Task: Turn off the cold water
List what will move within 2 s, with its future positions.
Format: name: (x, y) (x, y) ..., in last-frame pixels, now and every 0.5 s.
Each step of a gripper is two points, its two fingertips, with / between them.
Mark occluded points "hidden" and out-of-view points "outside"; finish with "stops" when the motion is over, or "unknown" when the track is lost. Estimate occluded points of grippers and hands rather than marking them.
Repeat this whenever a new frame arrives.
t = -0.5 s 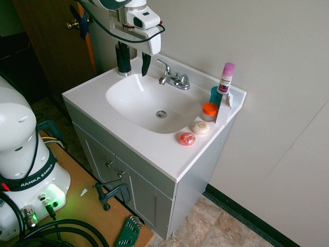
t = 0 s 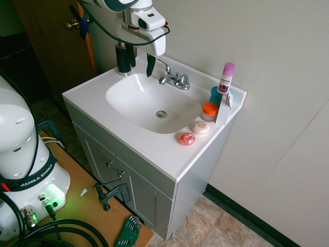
gripper: (152, 76)/(138, 66) (176, 81)/(164, 72) (187, 84)/(176, 76) (195, 89)/(183, 81) (206, 89)/(194, 81)

